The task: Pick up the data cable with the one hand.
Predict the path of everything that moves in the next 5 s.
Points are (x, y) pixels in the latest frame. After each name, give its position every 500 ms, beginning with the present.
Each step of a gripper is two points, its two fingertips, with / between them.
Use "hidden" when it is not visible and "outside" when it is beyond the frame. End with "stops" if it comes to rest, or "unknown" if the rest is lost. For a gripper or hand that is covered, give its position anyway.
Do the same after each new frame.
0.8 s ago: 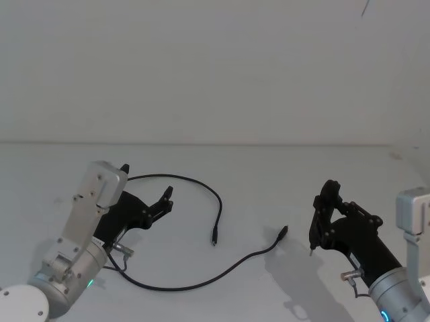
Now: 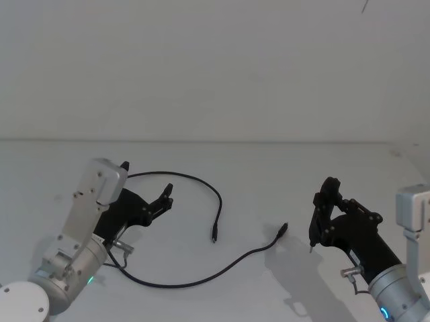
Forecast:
robot's left gripper: (129, 164)/(171, 187) (129, 164)/(171, 187) (129, 164)/(171, 187) (130, 164)/(172, 187) (150, 169)/(190, 195) (180, 190)/(214, 219) (203, 210)/(234, 239) (214, 222)/(244, 251) (225, 229)/(254, 258) (232, 233)/(255, 257) (239, 240)/(249, 251)

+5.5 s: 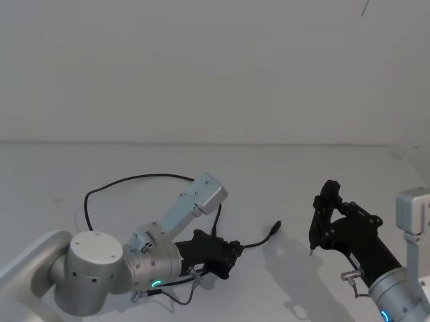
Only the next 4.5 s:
black data cable: (175, 229) (175, 228) (177, 221) (176, 219) stops
black test pen: (323, 213) (322, 211) (320, 179) (322, 157) (325, 135) (319, 139) (315, 142) (312, 144) (311, 146) (310, 147)
robot's left gripper: (241, 245)/(243, 247) (242, 242)/(244, 244) (245, 224)/(247, 226) (234, 215)/(235, 218) (225, 218)/(227, 221) (223, 219)/(224, 222) stops
robot's right gripper: (319, 196)/(332, 193) (319, 192)/(332, 189) (317, 162)/(331, 159) (319, 135)/(332, 132) (323, 118)/(336, 114) (318, 119)/(331, 115) (312, 121)/(325, 117) (310, 124)/(323, 120) (307, 126)/(320, 122) (306, 127)/(319, 123)

